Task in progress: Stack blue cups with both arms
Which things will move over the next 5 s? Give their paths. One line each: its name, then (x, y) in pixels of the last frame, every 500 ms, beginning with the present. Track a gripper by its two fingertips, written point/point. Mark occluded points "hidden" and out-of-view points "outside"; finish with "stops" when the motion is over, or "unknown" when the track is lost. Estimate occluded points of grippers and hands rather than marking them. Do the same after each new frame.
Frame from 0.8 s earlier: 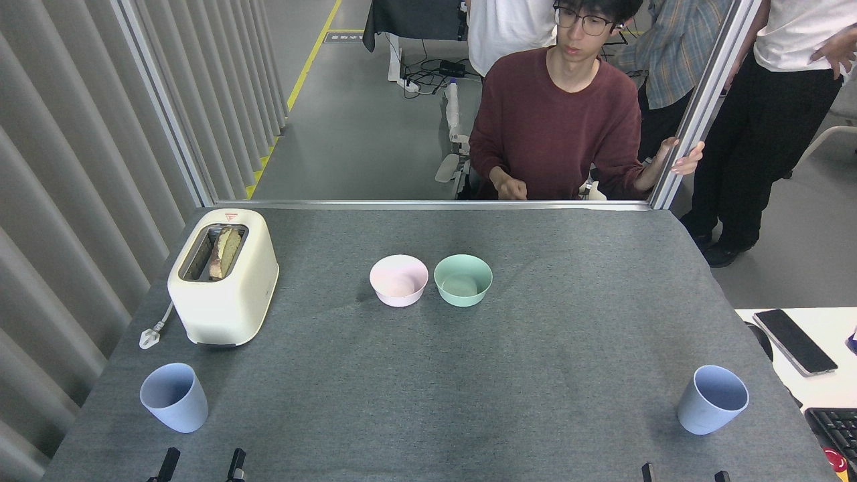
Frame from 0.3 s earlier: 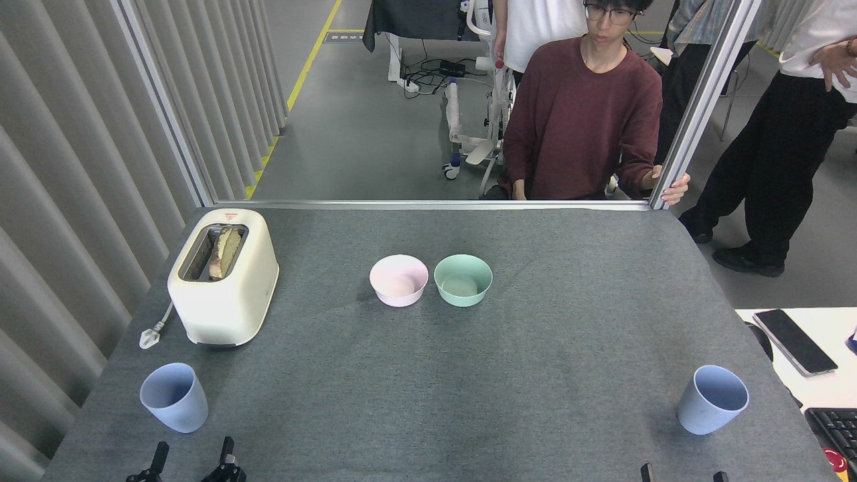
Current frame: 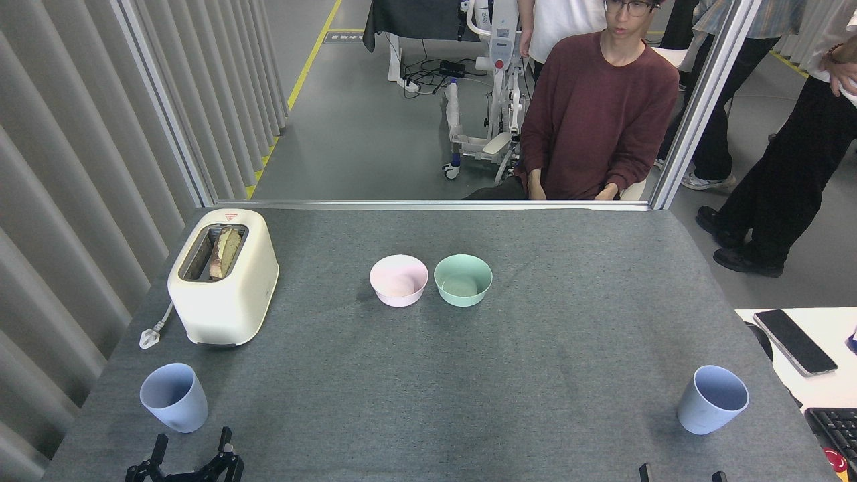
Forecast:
blue cup: (174, 398) (175, 396) (173, 393) (237, 377) (357, 407) (439, 450) stops
robot's left gripper: (173, 437)/(232, 432) (167, 425)/(225, 418) (157, 397)/(213, 389) (197, 362)/(226, 361) (403, 372)/(429, 388) (435, 437)/(478, 477) (434, 436)/(478, 477) (408, 462)/outside (299, 434)/(348, 455) (166, 445)/(221, 441) (159, 451)/(215, 447)
robot's right gripper: (711, 466)/(643, 461) (708, 465)/(641, 460) (708, 460)/(640, 456) (704, 459)/(637, 456) (691, 443)/(624, 443) (690, 444)/(624, 444) (689, 435)/(623, 435) (689, 432)/(622, 432) (692, 438)/(625, 437) (736, 468)/(670, 455) (734, 428)/(674, 416)

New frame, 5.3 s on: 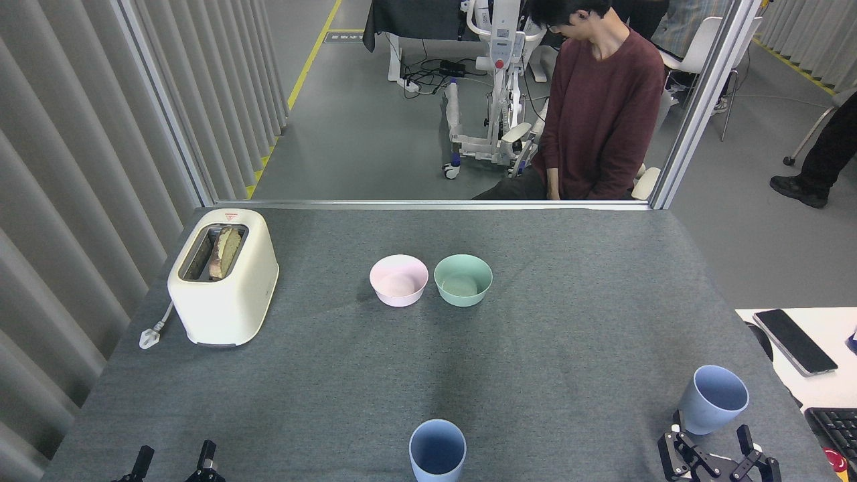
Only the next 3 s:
blue cup: (712, 399) (714, 399) (700, 391) (482, 396) (440, 413) (444, 424) (438, 433)
robot's right gripper: (736, 421)/(677, 408) (742, 394)/(685, 382) (701, 368)/(673, 366) (476, 367)/(445, 384) (438, 383)/(407, 403) (442, 393)/(412, 413) (467, 391)/(409, 427)

